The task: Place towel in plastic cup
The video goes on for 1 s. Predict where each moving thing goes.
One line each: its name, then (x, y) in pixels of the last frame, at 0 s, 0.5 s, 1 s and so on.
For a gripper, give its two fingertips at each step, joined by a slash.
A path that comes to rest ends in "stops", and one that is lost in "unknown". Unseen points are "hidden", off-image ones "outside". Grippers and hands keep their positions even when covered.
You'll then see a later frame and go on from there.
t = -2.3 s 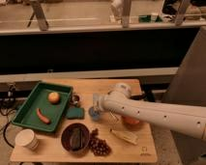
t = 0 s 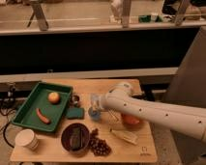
robot's right gripper: (94, 110)/(93, 110) (97, 109)/(87, 110) (101, 107)/(81, 111)

